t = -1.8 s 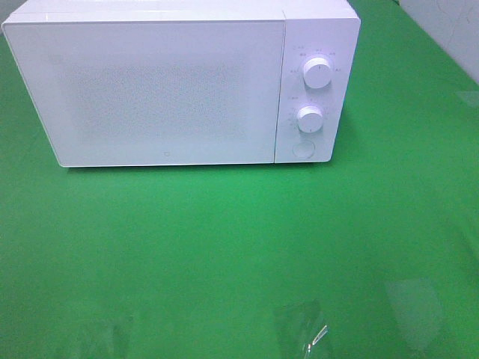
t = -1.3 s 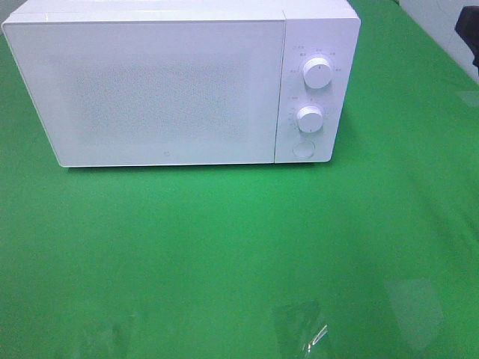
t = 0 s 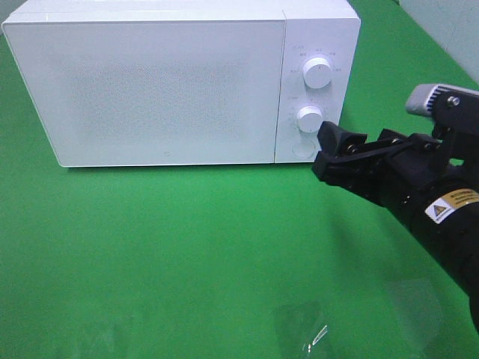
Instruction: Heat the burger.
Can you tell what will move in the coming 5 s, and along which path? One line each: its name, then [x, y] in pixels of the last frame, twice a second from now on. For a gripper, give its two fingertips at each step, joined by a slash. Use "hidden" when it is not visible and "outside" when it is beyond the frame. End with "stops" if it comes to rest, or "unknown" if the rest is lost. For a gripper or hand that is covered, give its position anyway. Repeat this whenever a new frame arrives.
white microwave door: [150, 93] [150, 93] [150, 93] [150, 93] [150, 93] [150, 93] [150, 93] [150, 93] [150, 93] [150, 96] [143, 112]
right gripper: [322, 131]/[329, 126] [301, 139]/[308, 133] [323, 147]/[329, 141] [335, 173]/[338, 166] [319, 172]/[320, 165] [318, 163]/[320, 156] [310, 153]/[311, 146] [306, 152]/[307, 146] [302, 152]/[304, 146] stops

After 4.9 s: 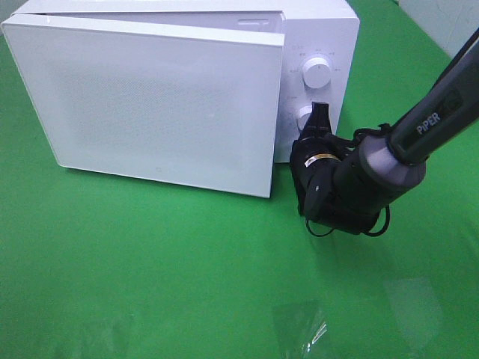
white microwave door: [150, 104] [115, 142] [85, 165] stops
right gripper: [299, 150]/[301, 144] [299, 150]/[301, 144] [299, 150]/[301, 144] [297, 152]/[299, 146] [291, 162]/[294, 156] [286, 184]/[290, 179] [290, 207]/[294, 202] [313, 210]/[318, 206] [334, 199]/[341, 194] [328, 171]/[333, 158] [320, 171]/[320, 134]

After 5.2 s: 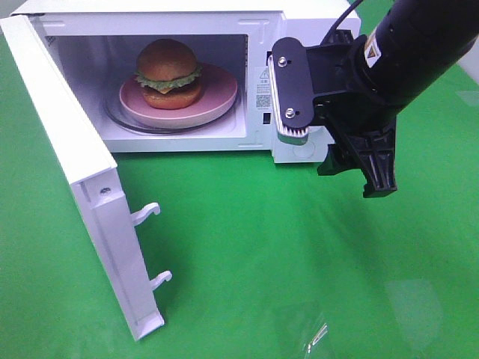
pink plate: [179, 96] [179, 96] [179, 96] [179, 96] [179, 96] [179, 96] [179, 96] [179, 96] [180, 97] [184, 101] [183, 108]
burger: [168, 75] [168, 75] [168, 75] [168, 75] [168, 75] [168, 75] [168, 75] [168, 75] [170, 76] [174, 78] [172, 86]
right gripper: [320, 171]/[318, 121] [309, 184]/[304, 110] [272, 174]/[267, 105] [227, 150]/[223, 92] [208, 145]/[205, 88] [195, 145]/[192, 90] [186, 148]/[185, 93] [180, 153]/[180, 100] [180, 141]/[181, 113] [183, 131]/[183, 120] [192, 133]/[189, 124]

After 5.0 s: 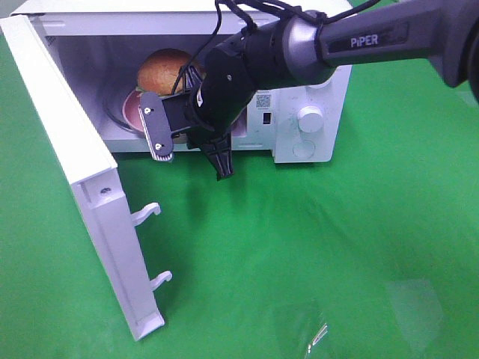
pink plate: [183, 108] [183, 121] [187, 129] [213, 139] [245, 151] [296, 165] [348, 178] [401, 187] [460, 174] [474, 161] [478, 218]
burger: [172, 86] [165, 104] [168, 111] [195, 118] [228, 125] [284, 134] [341, 144] [399, 150] [463, 147] hidden hidden
right gripper: [192, 133]/[189, 124] [204, 141]/[201, 132] [218, 147]/[214, 137] [249, 159]/[246, 148] [286, 172]/[282, 161] [343, 187]/[340, 175] [400, 201]/[397, 189] [450, 211]/[448, 198] [474, 200]/[474, 189] [478, 201]/[478, 190] [478, 239]/[478, 228]

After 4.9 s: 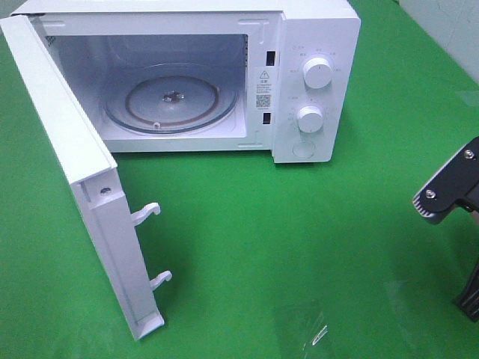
pink plate: [478, 218] hidden hidden [472, 258] stops
right gripper: [478, 236]/[478, 224] [476, 251]/[477, 240] [463, 255]/[469, 243] [453, 258]/[462, 243] [440, 255]/[462, 233] [432, 260]/[462, 230] outside outside outside outside outside

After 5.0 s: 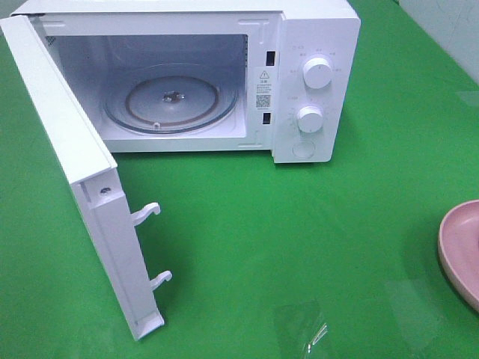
white microwave door: [82, 166] [82, 166] [82, 166] [82, 166] [82, 166] [82, 166] [82, 166] [82, 166] [82, 166] [88, 163] [111, 153]
left gripper: outside outside outside outside outside outside outside outside outside [41, 138]/[52, 179] [74, 155]/[85, 197]

